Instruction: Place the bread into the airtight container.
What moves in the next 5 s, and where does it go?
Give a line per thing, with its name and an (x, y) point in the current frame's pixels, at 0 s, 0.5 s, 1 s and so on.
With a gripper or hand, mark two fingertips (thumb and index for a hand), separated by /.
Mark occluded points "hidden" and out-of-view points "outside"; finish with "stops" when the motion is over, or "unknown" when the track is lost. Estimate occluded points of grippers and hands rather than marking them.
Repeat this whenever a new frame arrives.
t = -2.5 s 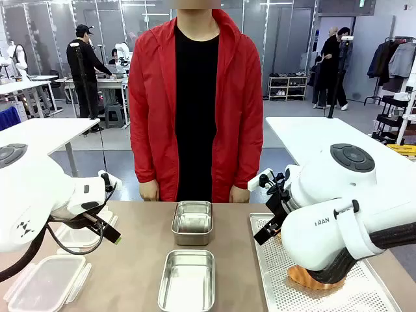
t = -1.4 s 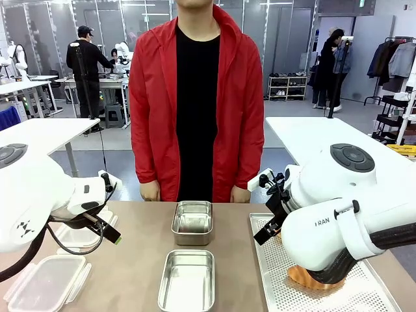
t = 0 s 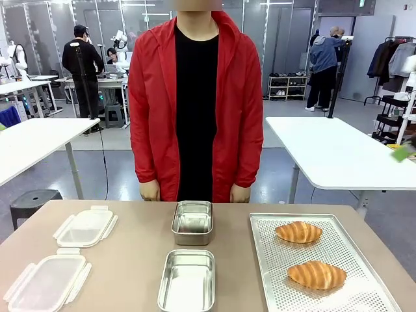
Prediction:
robot's right gripper: (412, 145)/(399, 156) outside outside outside (375, 117)/(402, 153) (331, 177)/(356, 209) (324, 217)/(344, 248) (322, 234)/(339, 263) (318, 241)/(331, 269) (312, 251)/(323, 278) (307, 255)/(315, 282)

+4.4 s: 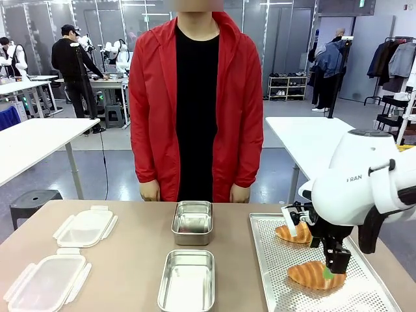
large croissant: (317, 275) (317, 275) (317, 275) (316, 274) (322, 265) (318, 230) (278, 203) (232, 221) (227, 218) (221, 233) (207, 262)
robot's right gripper: (314, 250)/(326, 277) (307, 254)/(316, 281) (311, 265)/(318, 292) (312, 272)/(315, 287) (315, 269)/(318, 279) (326, 235)/(328, 242) (275, 209)/(273, 216) (228, 226)/(225, 233) (224, 224)/(221, 231) (218, 238)/(213, 244) (207, 263)/(197, 264)

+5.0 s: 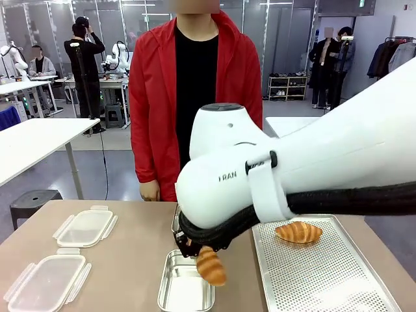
large croissant: (207, 262) (197, 271) (188, 275) (181, 285) stops
hand on the left: (159, 200)/(154, 205) (158, 200)/(153, 205) (158, 200)/(153, 205) (158, 200)/(153, 205) (158, 200)/(154, 206) (159, 201)/(154, 206) (159, 201)/(155, 206) (162, 200)/(158, 205) (165, 198)/(162, 202) (152, 194)/(145, 198) (106, 257)/(89, 259)
hand on the right: (231, 202)/(235, 207) (231, 202)/(235, 207) (231, 202)/(235, 207) (231, 202)/(235, 207) (231, 202)/(235, 207) (231, 202)/(235, 207) (231, 202)/(235, 207) (231, 202)/(236, 207) (231, 200)/(235, 205) (229, 191)/(228, 196) (231, 220)/(228, 230)
robot's right gripper: (207, 263)/(197, 264) (199, 270)/(190, 271) (202, 272)/(173, 272) (200, 273)/(169, 273) (200, 273)/(170, 273) (200, 273)/(170, 273) (200, 273)/(170, 273) (208, 252)/(177, 253) (261, 208)/(233, 211) (305, 201)/(285, 209) (338, 213)/(320, 216)

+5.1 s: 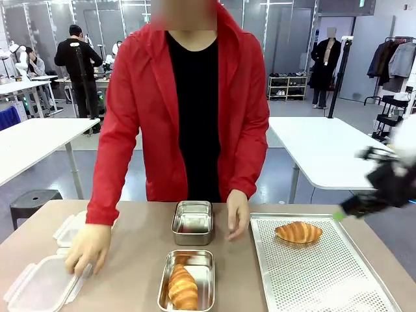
translucent plastic lid: (48, 283) (124, 267) (169, 275) (187, 278) stops
hand on the left: (96, 272)/(78, 274) (112, 225)/(95, 237) (153, 258)/(135, 270) (170, 270)/(156, 283) (167, 273)/(159, 284) (168, 274)/(157, 286) (168, 277)/(157, 288) (187, 300)/(184, 311) (162, 265)/(159, 283) (155, 210)/(151, 216) (176, 193)/(172, 197)
hand on the right: (231, 229)/(229, 239) (225, 250)/(221, 267) (217, 267)/(226, 280) (212, 273)/(222, 288) (213, 274)/(219, 291) (213, 276)/(220, 289) (213, 274)/(220, 294) (192, 250)/(185, 268) (239, 202)/(251, 215) (279, 184)/(285, 190) (261, 194)/(262, 198)
robot's right gripper: (364, 217)/(344, 216) outside outside outside outside outside outside outside outside outside outside

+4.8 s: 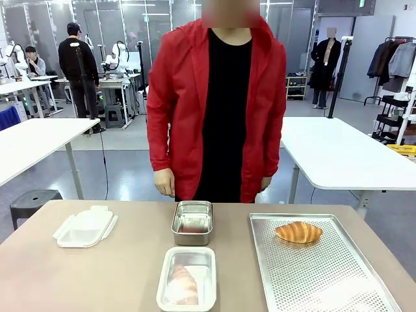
hand on the left: (174, 193)/(170, 196) (180, 193)/(176, 198) (170, 196)/(167, 200) (155, 197)/(151, 203) (151, 198)/(148, 204) (154, 198)/(151, 204) (157, 198)/(153, 204) stops
hand on the right: (261, 189)/(259, 192) (261, 201)/(265, 207) (238, 201)/(242, 205) (227, 200)/(231, 205) (224, 200)/(228, 205) (226, 200)/(229, 205) stops
robot's right gripper: outside (390, 176)/(376, 183) (335, 187)/(329, 201) (314, 207)/(316, 225) (304, 216)/(309, 234) (305, 215)/(310, 233) (305, 219)/(309, 237) (303, 216)/(307, 233) (299, 222)/(303, 238) (298, 230)/(301, 241) (301, 228)/(303, 236)

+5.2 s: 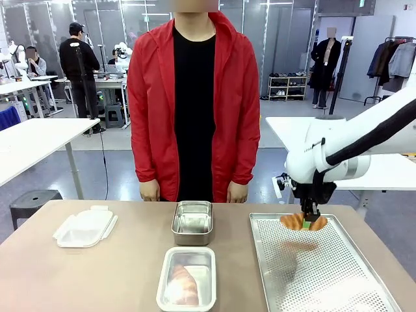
small croissant: (304, 222) (265, 205) (227, 188) (201, 196) (199, 196) (202, 200) (204, 204) (199, 209) (190, 218) (193, 221) (194, 223)
robot's right gripper: (304, 222)/(305, 227) (289, 199)/(290, 203) (231, 188)/(231, 193) (202, 197)/(201, 201) (200, 196)/(199, 200) (202, 197)/(200, 201) (205, 202)/(199, 204) (200, 210)/(193, 210) (200, 216)/(179, 216) stops

